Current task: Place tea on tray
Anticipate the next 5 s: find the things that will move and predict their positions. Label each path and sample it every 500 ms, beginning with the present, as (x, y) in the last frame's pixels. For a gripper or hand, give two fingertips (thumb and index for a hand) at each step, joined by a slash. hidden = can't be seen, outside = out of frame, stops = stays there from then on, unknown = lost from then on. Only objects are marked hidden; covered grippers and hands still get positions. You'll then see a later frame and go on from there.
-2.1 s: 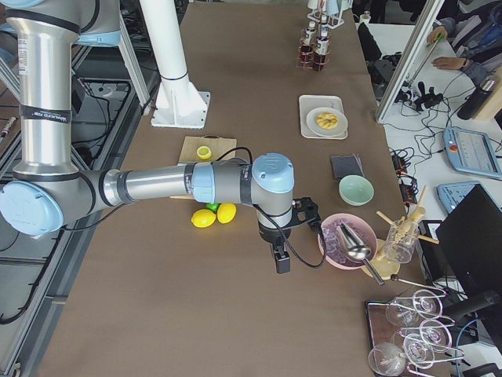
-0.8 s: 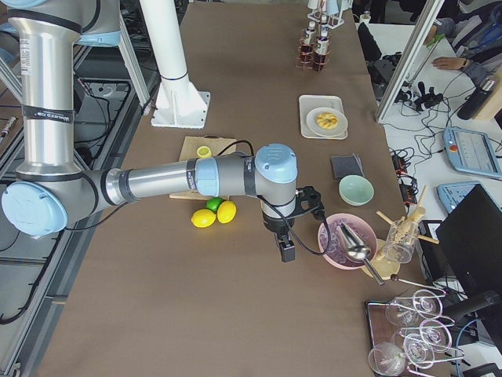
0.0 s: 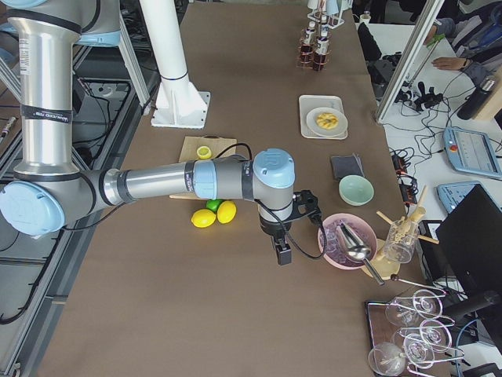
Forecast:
dark tea bottle with white cap: (307, 46) (307, 46) (307, 46) (307, 46) (307, 46) (307, 46) (307, 46) (307, 44) (308, 40) (309, 34) (308, 23)
human hand on the right: (439, 59)/(432, 63) (439, 59)/(432, 63) (439, 59)/(432, 63) (439, 59)/(432, 63) (439, 59)/(432, 63) (439, 59)/(432, 63) (439, 59)/(432, 63) (446, 52)/(440, 54) (467, 29)/(466, 27) (485, 10)/(488, 4) (490, 8)/(493, 2)
robot's left gripper: outside outside outside/(290, 5) (305, 10)/(302, 18) (313, 24)/(310, 31) (313, 28)/(310, 33) (312, 24)/(309, 29) (312, 25)/(310, 29) (312, 27)/(311, 30) (314, 20)/(313, 22) (315, 2)/(314, 4)

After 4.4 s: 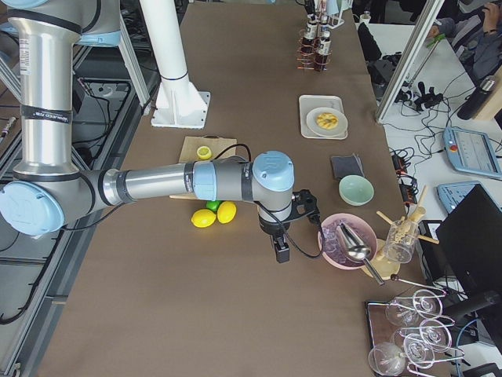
dark tea bottle with white cap: (309, 36) (308, 25) (306, 18) (295, 41) (283, 63) (277, 81) (270, 97) (267, 99) stops
human hand on the right: (484, 10)/(487, 4) (489, 9)/(492, 3) (493, 7)/(497, 2) (494, 8)/(497, 2) (495, 9)/(498, 3) (491, 9)/(494, 3) (489, 10)/(491, 4) (494, 13)/(497, 7) stops
robot's left gripper: (313, 23)/(313, 25) (315, 5)/(314, 7) outside (296, 10)/(295, 13) (291, 42)/(290, 46) (283, 72)/(281, 75) (277, 82)/(275, 86) (276, 81)/(273, 86) (277, 77)/(271, 85) (287, 58)/(282, 67) (294, 27)/(289, 36)
robot's right gripper: (271, 232)/(280, 259) (271, 232)/(281, 260) (271, 234)/(280, 261) (271, 238)/(280, 265) (273, 244)/(283, 272) (274, 244)/(284, 272) (274, 244)/(284, 271) (274, 243)/(284, 271) (274, 243)/(284, 270) (278, 241)/(289, 268) (280, 239)/(291, 267)

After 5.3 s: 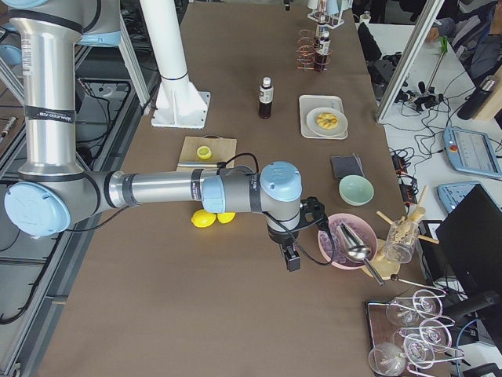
human hand on the left: (436, 36)/(428, 40) (436, 36)/(428, 40) (436, 36)/(428, 40) (436, 36)/(428, 40) (436, 36)/(428, 40) (436, 36)/(428, 40) (436, 36)/(428, 40) (436, 36)/(428, 40) (441, 37)/(433, 40) (447, 38)/(440, 39) (444, 44)/(437, 47)
human hand on the right: (495, 16)/(498, 9) (495, 16)/(498, 10) (495, 16)/(498, 10) (495, 16)/(498, 10) (496, 16)/(499, 10) (496, 16)/(499, 10) (494, 16)/(498, 10) (492, 16)/(496, 11) (477, 29)/(478, 27) (459, 44)/(455, 48) (448, 54)/(440, 57)
robot's left gripper: (291, 9)/(288, 17) outside/(276, 2) stops
robot's right gripper: (280, 240)/(291, 267) (279, 239)/(291, 265) (280, 236)/(292, 261) (280, 232)/(293, 257) (290, 187)/(304, 207) (284, 142)/(294, 160) (269, 104)/(272, 122) (259, 82)/(261, 98) (260, 71)/(261, 85) (261, 70)/(262, 81) (264, 76)/(264, 85)

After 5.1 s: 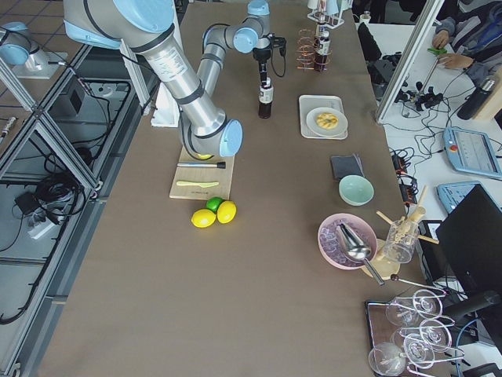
dark tea bottle with white cap: (265, 99) (265, 99) (266, 99) (285, 94) (306, 88) (324, 84) (326, 85) stops
human hand on the left: (443, 46)/(436, 48) (450, 41)/(443, 45) (452, 41)/(445, 45) (454, 38)/(447, 42) (455, 35)/(449, 39) (456, 33)/(451, 37) (456, 35)/(450, 40) (456, 37)/(449, 42) stops
human hand on the right: (446, 55)/(438, 59) (451, 49)/(444, 52) (452, 47)/(445, 51) (455, 44)/(448, 48) (457, 41)/(450, 45) (459, 38)/(452, 43) (457, 42)/(450, 46) stops
robot's right gripper: (264, 77)/(264, 85) (265, 78)/(266, 86) (268, 78)/(268, 84) (275, 76)/(275, 80) (303, 64)/(303, 69) (329, 64)/(329, 68) (333, 68)/(333, 72) (334, 61)/(332, 70) (325, 69)/(325, 80) (317, 118)/(319, 132) (306, 185)/(312, 204)

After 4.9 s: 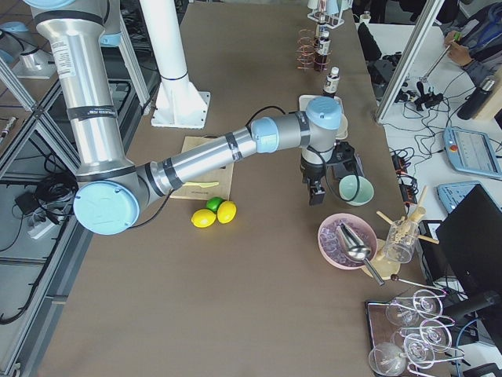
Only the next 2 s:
robot's right gripper: (307, 178)/(313, 196) (293, 224)/(301, 251) (289, 237)/(298, 266) (287, 238)/(296, 267) (290, 234)/(299, 262)

